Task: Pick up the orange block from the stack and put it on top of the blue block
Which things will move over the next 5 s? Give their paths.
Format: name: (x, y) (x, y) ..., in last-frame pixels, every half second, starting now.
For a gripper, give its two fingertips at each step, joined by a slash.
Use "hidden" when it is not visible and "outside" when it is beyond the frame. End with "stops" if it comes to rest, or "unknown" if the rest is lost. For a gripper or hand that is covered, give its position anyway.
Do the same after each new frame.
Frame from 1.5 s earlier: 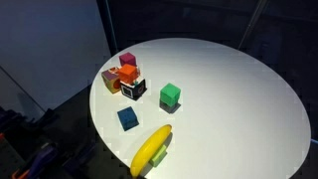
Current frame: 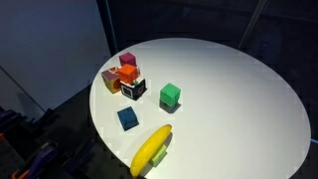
gripper: outside outside (61, 2)/outside (89, 10)/(72, 7) (108, 22)/(88, 17) (114, 28)/(94, 21) (114, 30)/(95, 23) (122, 42)/(104, 34) (128, 55)/(111, 46) (135, 64)/(119, 56) (134, 73)/(119, 65)

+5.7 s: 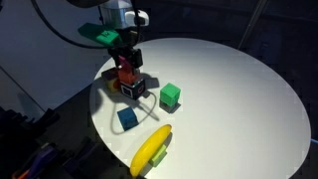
orange block: (128, 74) (128, 74) (128, 74) (128, 74) (128, 74) (129, 75) (127, 77) (124, 83) (121, 92) (121, 101) (122, 106)
gripper: (135, 75)/(119, 66) (135, 75)/(120, 67) (137, 76)/(122, 68) (136, 76)/(121, 68) (135, 77)/(122, 70) (132, 78)/(124, 73) (132, 81)/(124, 77) (129, 83)/(120, 78) (124, 97)/(116, 90) (125, 105)/(118, 98) (126, 110)/(119, 102)

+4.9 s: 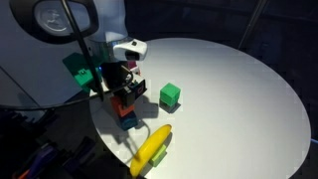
orange block: (122, 105) (124, 107) (124, 109) (125, 110) stops
gripper: (126, 109)/(119, 102) (126, 112)/(120, 103) (127, 114)/(122, 105) (126, 115)/(122, 106) (128, 117)/(123, 106) (130, 118)/(122, 101) (128, 111)/(119, 95) (126, 102)/(116, 86) (123, 87)/(108, 76) (114, 74)/(96, 68) (114, 64)/(95, 59)

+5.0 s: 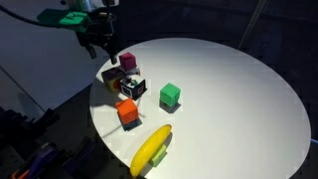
gripper: (114, 64)/(95, 59) (114, 52)/(95, 47) (108, 43)/(89, 37) (102, 31)/(82, 26) (96, 21)/(76, 15) (87, 17)/(66, 11) (75, 15)/(55, 9) (61, 9)/(41, 3) (49, 1)/outside outside outside

